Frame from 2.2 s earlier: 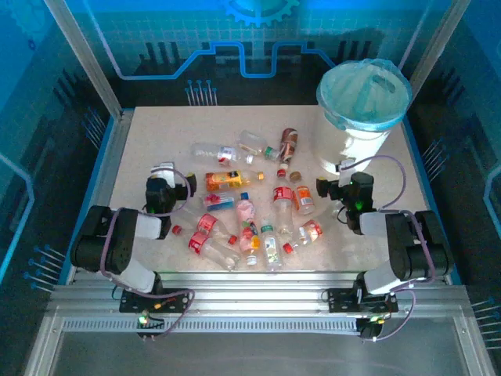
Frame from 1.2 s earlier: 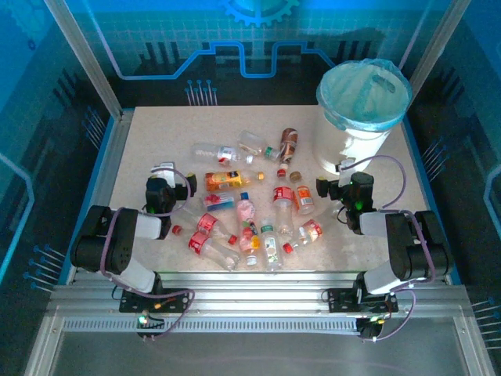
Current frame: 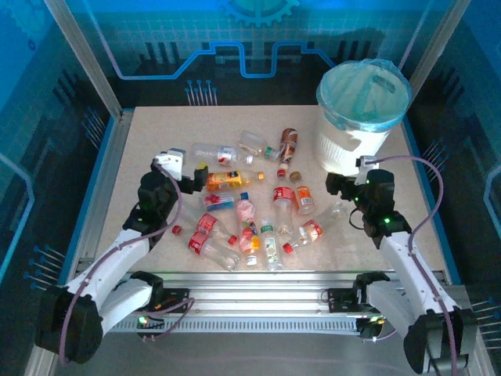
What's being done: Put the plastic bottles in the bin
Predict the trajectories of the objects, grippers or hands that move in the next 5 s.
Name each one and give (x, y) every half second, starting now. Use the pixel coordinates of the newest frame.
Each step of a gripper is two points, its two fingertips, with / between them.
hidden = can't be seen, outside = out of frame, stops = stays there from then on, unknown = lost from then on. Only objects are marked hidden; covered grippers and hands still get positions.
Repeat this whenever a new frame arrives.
clear cola bottle with red label: (315, 229) (315, 229) (315, 229) (315, 229) (315, 229) (316, 228) (316, 228) (316, 227) (319, 222) (323, 215) (324, 205)
small bottle with orange label and gold cap: (302, 195) (302, 195) (302, 195) (302, 195) (302, 195) (305, 195) (310, 195) (315, 194) (319, 196) (322, 199) (326, 202)
robot's left gripper: (172, 156)/(202, 162) (213, 165)/(238, 182) (267, 187)/(285, 211) (285, 219)/(299, 240) (287, 230)/(300, 250) (290, 231)/(302, 251) (292, 230)/(304, 251) (292, 231)/(304, 250) (294, 234)/(302, 248) (295, 234)/(302, 246) (298, 221)/(306, 232)
robot's right gripper: (333, 174)/(359, 176) (332, 192)/(357, 197) (336, 204)/(361, 212) (333, 210)/(357, 222) (332, 215)/(355, 229) (334, 215)/(357, 230) (336, 214)/(360, 230) (338, 214)/(361, 230) (338, 214)/(361, 230) (339, 211)/(362, 227) (341, 196)/(363, 211)

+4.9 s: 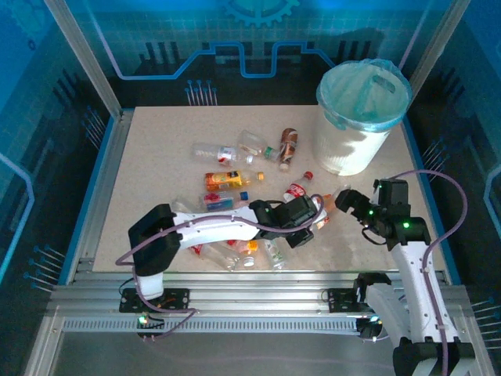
clear cola bottle with red label: (326, 208) (322, 197) (323, 191) (325, 180) (334, 144) (356, 78) (355, 61) (350, 75) (352, 85) hidden hidden
robot's left gripper: (299, 223)/(306, 234) (294, 212)/(302, 222) (296, 211)/(303, 222) (300, 203)/(308, 214) (291, 175)/(313, 201) (268, 154)/(297, 174) (259, 157)/(289, 173) (248, 157)/(278, 171) (246, 158)/(277, 172) (245, 162)/(276, 174) (237, 171)/(268, 179)
robot's right gripper: (341, 200)/(363, 215) (334, 182)/(354, 197) (328, 173)/(342, 183) (333, 164)/(343, 170) (343, 135)/(354, 137) (362, 65)/(381, 66) (349, 34)/(370, 33) (331, 55)/(348, 53) (328, 74)/(350, 73) (330, 70)/(358, 70) (330, 99)/(359, 99)

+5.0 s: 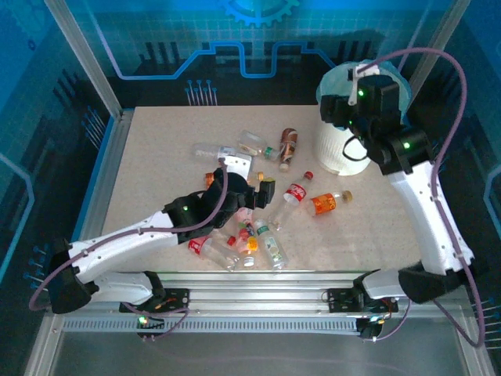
clear cola bottle with red label: (290, 201) (290, 201) (290, 201) (290, 201) (290, 201) (290, 201) (290, 201) (290, 184) (286, 177) (292, 184) (300, 189)
robot's left gripper: (237, 171)/(268, 180) (234, 174)/(265, 183) (228, 186)/(258, 194) (247, 193)/(274, 206) (267, 195)/(290, 208) (272, 201)/(290, 213) (275, 204)/(288, 212) (276, 190)/(289, 198) (270, 187)/(283, 195) (279, 190)/(290, 201) (289, 197)/(297, 211)
robot's right gripper: (330, 99)/(359, 99) (316, 131)/(341, 130) (307, 170)/(329, 168) (312, 180)/(334, 178) (327, 182)/(351, 181) (329, 185)/(353, 184) (329, 186)/(353, 185) (328, 173)/(352, 172) (326, 163)/(349, 162) (314, 161)/(335, 159) (313, 157)/(322, 156)

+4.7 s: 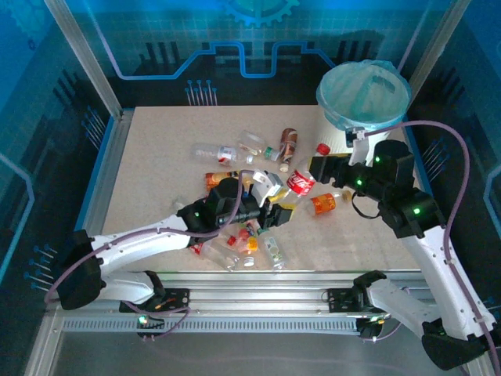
clear cola bottle with red label: (296, 188) (302, 190) (314, 122) (322, 81) hidden hidden hidden hidden hidden hidden hidden
robot's left gripper: (286, 193)/(295, 206) (289, 195)/(298, 212) (272, 169)/(294, 193) (284, 111)/(311, 127) (291, 119)/(316, 128) (295, 121)/(319, 127) (296, 125)/(319, 130) (296, 125)/(319, 130) (295, 126)/(318, 131) (279, 131)/(305, 135) (220, 169)/(249, 168)
robot's right gripper: (311, 159)/(327, 157) (316, 154)/(319, 154) (328, 108)/(337, 108) (333, 24)/(346, 22) (339, 29)/(351, 27) (328, 62)/(338, 60) (328, 73)/(345, 70) (328, 74)/(346, 71) (335, 87)/(353, 86) (332, 82)/(353, 82) (290, 108)/(311, 106)

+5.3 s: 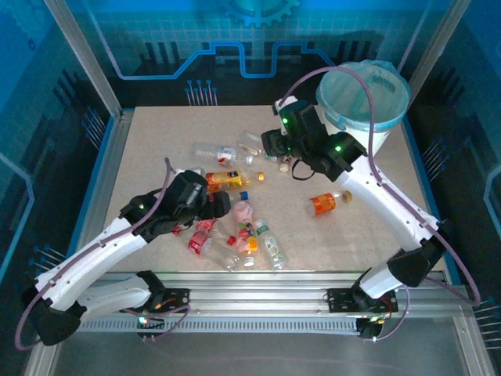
clear cola bottle with red label: (207, 248) (208, 247) (209, 247) (207, 247) (199, 247) (190, 225) (187, 176) (230, 181) (250, 194) (256, 202) (259, 205)
robot's left gripper: (198, 205)/(225, 201) (185, 237)/(211, 229) (185, 255)/(210, 244) (196, 256)/(216, 242) (195, 256)/(208, 245) (184, 231)/(196, 224) (185, 185)/(200, 186) (231, 180)/(242, 192) (247, 193)/(254, 209) (251, 199)/(256, 216) (254, 204)/(257, 222)
robot's right gripper: (270, 137)/(290, 131) (277, 151)/(298, 144) (277, 161)/(298, 155) (276, 165)/(296, 158) (273, 167)/(293, 160) (270, 166)/(290, 159) (265, 174)/(283, 156) (278, 191)/(290, 161) (275, 191)/(282, 167) (272, 192)/(276, 169) (273, 193)/(274, 175)

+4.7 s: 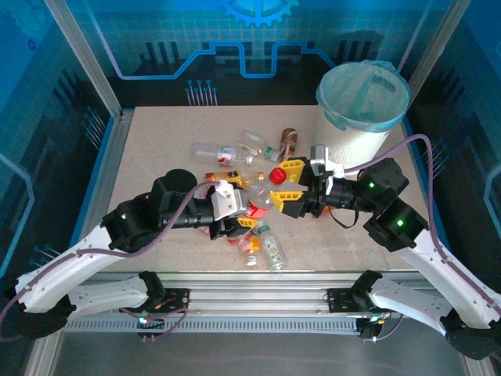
clear cola bottle with red label: (258, 204) (260, 205) (267, 175) (275, 129) hidden hidden hidden hidden hidden (339, 110) hidden
robot's left gripper: (253, 201)/(256, 219) (255, 205)/(258, 223) (253, 177)/(266, 213) (264, 126)/(290, 157) (258, 131)/(286, 157) (248, 134)/(277, 157) (247, 138)/(275, 160) (248, 140)/(276, 161) (245, 140)/(274, 160) (236, 139)/(266, 158) (227, 146)/(259, 160)
robot's right gripper: (272, 194)/(275, 172) (273, 191)/(274, 176) (276, 169)/(280, 160) (302, 47)/(314, 44) (329, 31)/(339, 29) (335, 73)/(344, 72) (340, 94)/(348, 95) (339, 100)/(353, 102) (329, 101)/(349, 107) (326, 89)/(348, 100) (311, 77)/(338, 85)

